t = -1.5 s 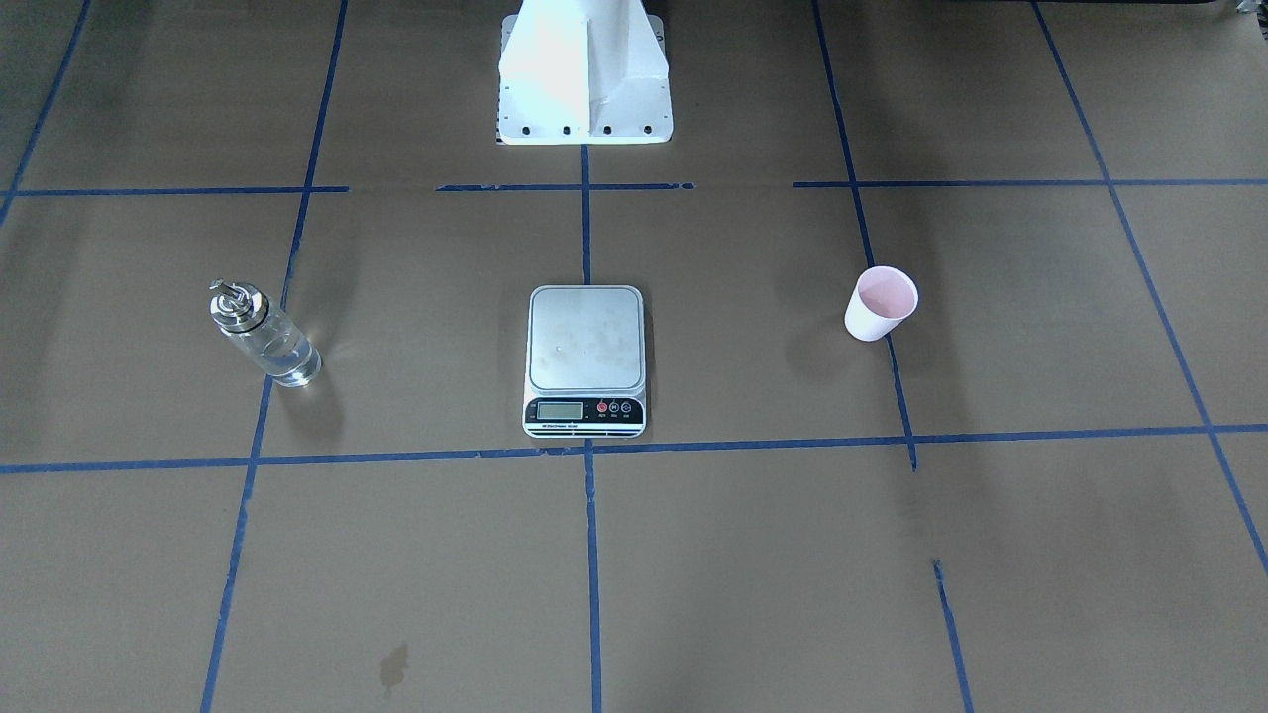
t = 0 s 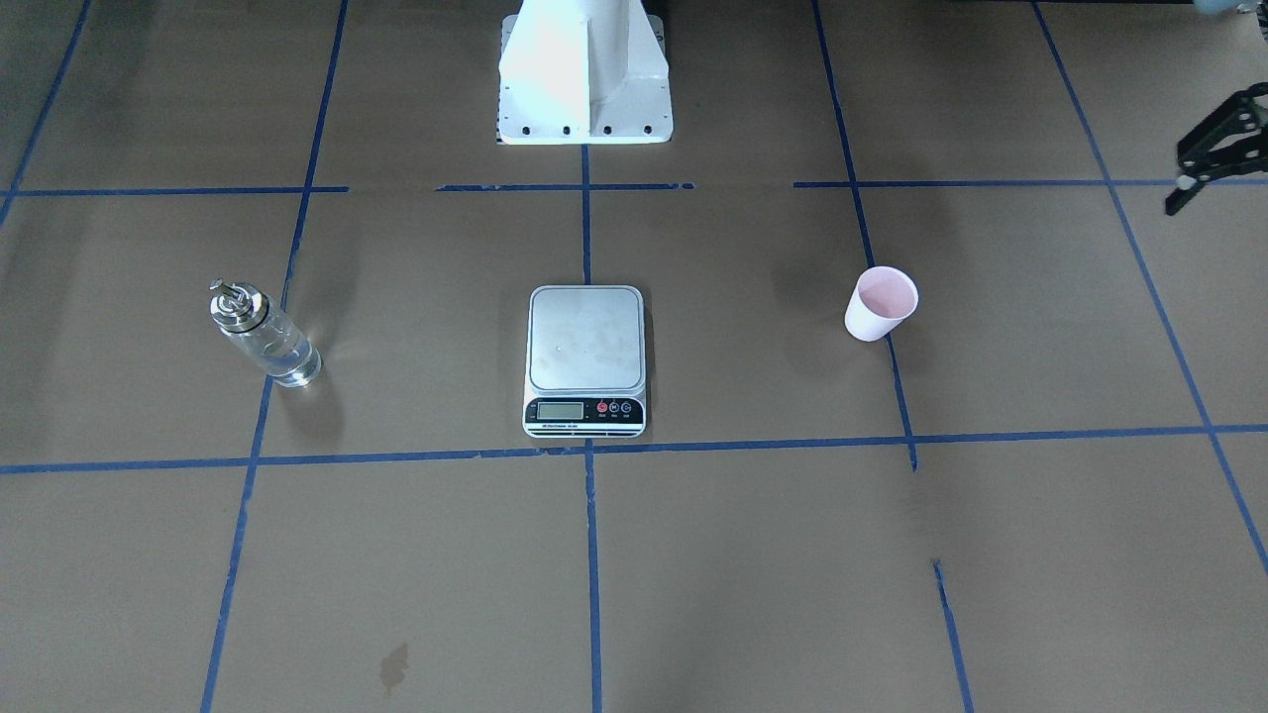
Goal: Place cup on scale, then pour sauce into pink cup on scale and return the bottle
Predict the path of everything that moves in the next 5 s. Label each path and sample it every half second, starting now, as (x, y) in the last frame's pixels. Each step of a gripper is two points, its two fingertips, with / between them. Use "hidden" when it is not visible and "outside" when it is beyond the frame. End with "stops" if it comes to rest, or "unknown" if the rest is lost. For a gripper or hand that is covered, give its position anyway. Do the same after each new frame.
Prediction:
pink cup: (880, 303) (880, 303) (880, 303) (880, 303) (880, 303) (880, 303) (880, 303) (878, 303) (870, 295) (834, 281) (743, 293)
robot's left gripper: outside/(1173, 216) (1099, 283)/(1018, 256) (1050, 291)/(976, 286) (999, 286)/(932, 293) (972, 290)/(910, 300) (951, 289)/(890, 298) (941, 291)/(886, 299) (920, 298)/(897, 301) (900, 292)/(898, 292) (871, 266)/(869, 266) (778, 262)/(776, 262)

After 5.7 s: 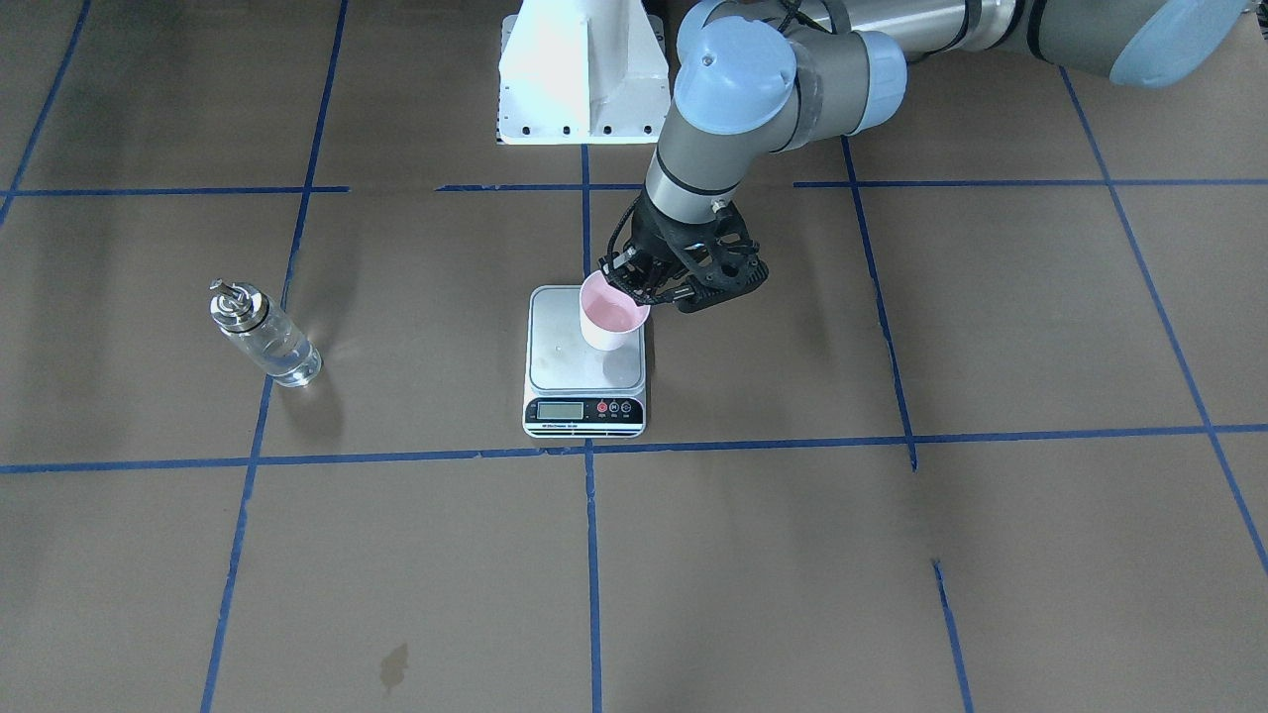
pink cup: (610, 311) (595, 315) (580, 319) stops
robot's left gripper: (639, 297)/(637, 298) (607, 303)/(605, 304) (607, 306)/(605, 306) (612, 305)/(607, 307) (640, 290)/(586, 307) (656, 275)/(586, 294) (695, 267)/(618, 282) (791, 274)/(710, 280) (921, 290)/(835, 283) (989, 297)/(900, 287) (999, 298)/(909, 289)
robot's right gripper: outside outside outside outside outside outside (111, 197)/(31, 192) (221, 199)/(146, 196) (280, 222)/(205, 223) (292, 254)/(216, 258) (287, 271)/(209, 275)

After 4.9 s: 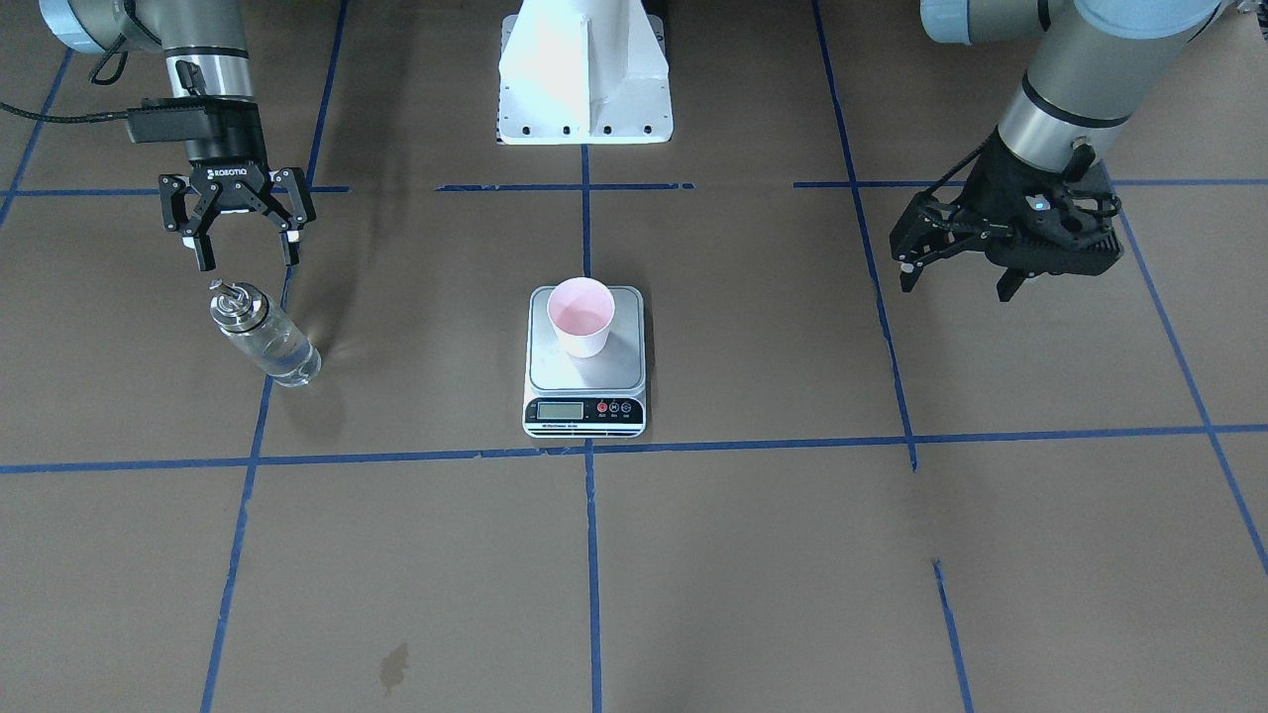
robot's right gripper: (289, 267)/(212, 271) (282, 280)/(205, 283) (292, 287)/(215, 290) (305, 303)/(229, 305) (307, 307)/(232, 308) (301, 313)/(224, 314) (301, 322)/(222, 322) (311, 342)/(233, 341) stops

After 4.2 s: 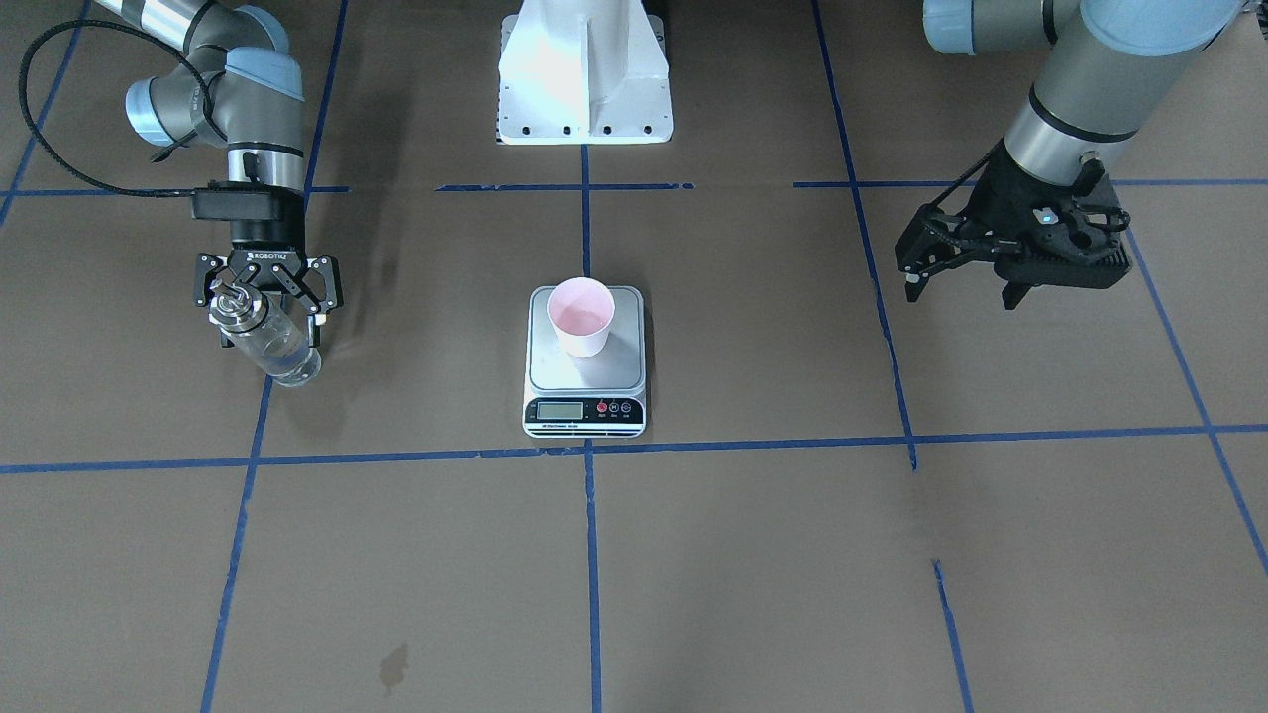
clear glass bottle with metal spout: (267, 337) (267, 337) (267, 337) (267, 334) (274, 325) (309, 316) (342, 306) (368, 296) (394, 286) (415, 285) (430, 291)
robot's left gripper: (1001, 306)/(912, 297) (1001, 305)/(911, 297) (1000, 306)/(911, 297) (1001, 306)/(912, 297) (1046, 314)/(951, 302) (1137, 324)/(1036, 303) (1193, 324)/(1092, 297) outside/(1180, 316) outside/(1240, 325) stops
robot's right gripper: (310, 348)/(232, 347) (309, 349)/(230, 348) (297, 356)/(232, 355) (293, 356)/(234, 359) (303, 350)/(239, 354) (326, 350)/(258, 349) (377, 334)/(313, 326) (418, 315)/(359, 303) (426, 308)/(372, 291) (438, 315)/(392, 295) (457, 321)/(414, 301)

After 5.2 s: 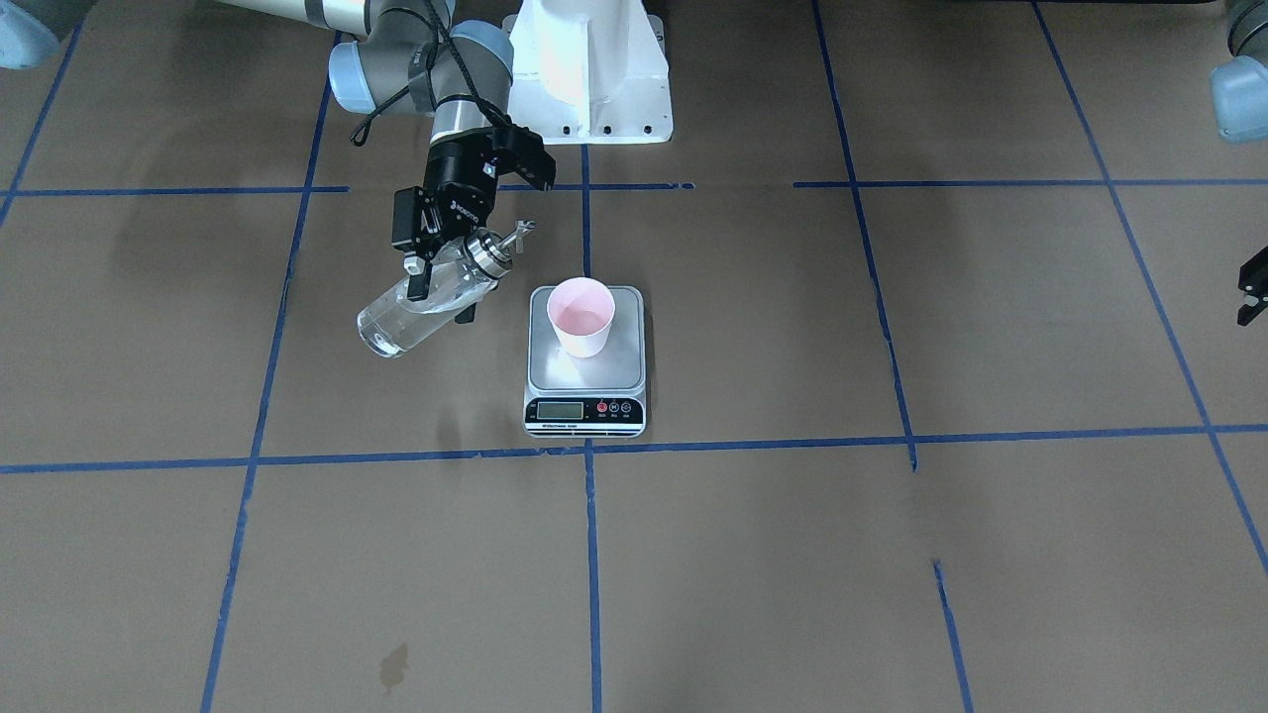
clear glass bottle with metal spout: (436, 293) (437, 302) (437, 312) stops
robot's right gripper: (458, 323)/(416, 303) (459, 330)/(419, 310) (456, 341)/(421, 320) (443, 350)/(415, 327) (444, 356)/(423, 329) (441, 354)/(428, 325) stops

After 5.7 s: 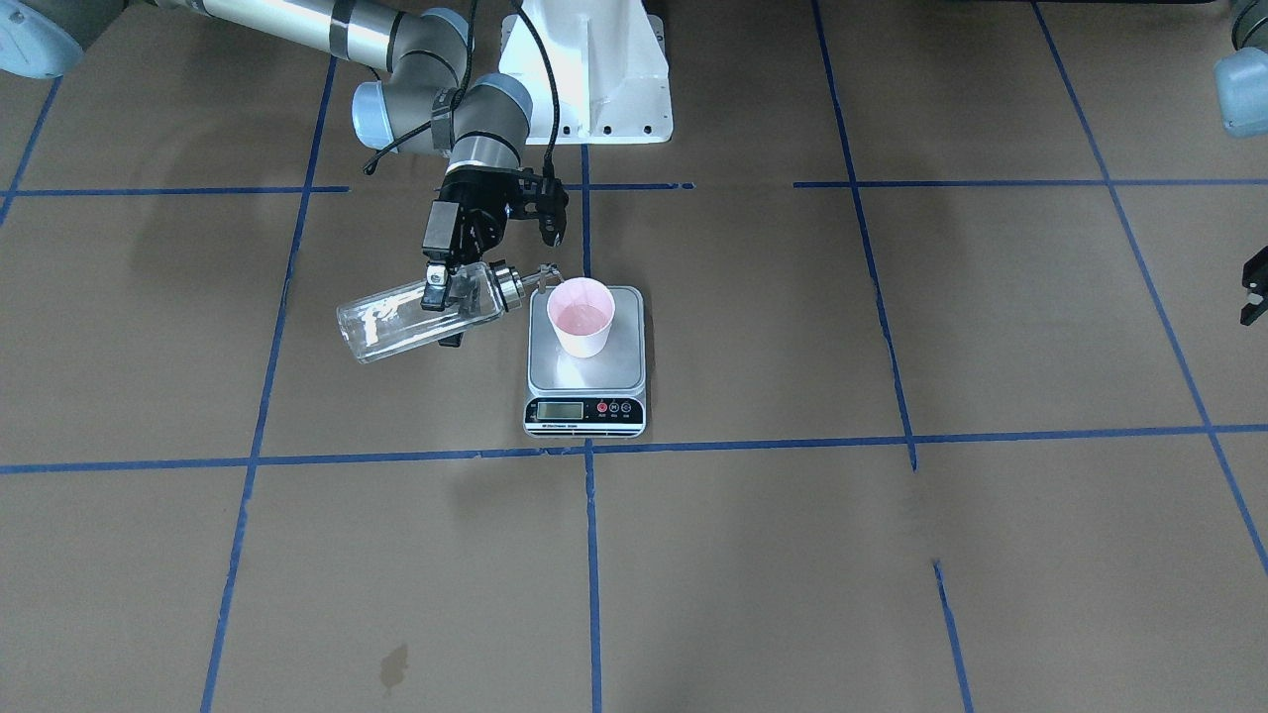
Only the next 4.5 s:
clear glass bottle with metal spout: (434, 311) (441, 309) (447, 313) (452, 317) (405, 330) (357, 343) (306, 353) (241, 353) (205, 347) (220, 333)
robot's left gripper: outside/(1250, 324) outside/(1250, 323) outside/(1251, 321) outside/(1249, 314) outside/(1247, 310) outside/(1247, 306) stops
robot's right gripper: (444, 345)/(428, 313) (458, 342)/(433, 313) (470, 341)/(431, 318) (476, 345)/(429, 327) (469, 355)/(412, 343) (416, 367)/(351, 363) (327, 390)/(262, 387) (258, 391)/(198, 385) (217, 375)/(161, 363) (241, 359)/(186, 347)

